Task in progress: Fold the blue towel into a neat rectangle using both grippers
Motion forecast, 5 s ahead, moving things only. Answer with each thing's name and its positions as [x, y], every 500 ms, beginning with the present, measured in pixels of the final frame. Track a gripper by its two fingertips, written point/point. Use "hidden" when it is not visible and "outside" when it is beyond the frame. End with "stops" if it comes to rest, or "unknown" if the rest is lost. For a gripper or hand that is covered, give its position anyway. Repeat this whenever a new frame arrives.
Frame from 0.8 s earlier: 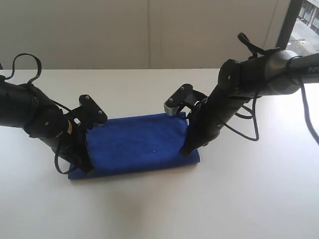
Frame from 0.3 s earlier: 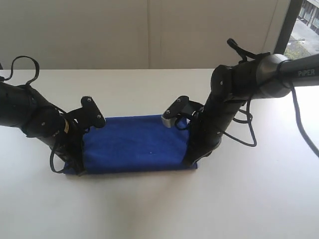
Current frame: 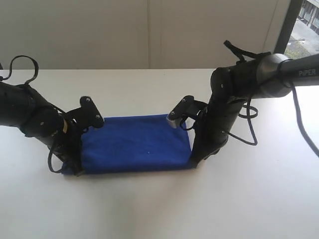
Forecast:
robot's left gripper: [78, 150]/[79, 151] [36, 71]/[38, 72] outside outside outside outside outside outside outside stops
robot's right gripper: [201, 159]/[201, 159] [214, 73]/[214, 73] [270, 133]/[270, 133] [270, 178]/[270, 178] [271, 186]/[271, 186] [271, 186]/[271, 186] [271, 186]/[271, 186] [271, 186]/[271, 186] [271, 186]/[271, 186] [271, 186]/[271, 186] [280, 176]/[280, 176]

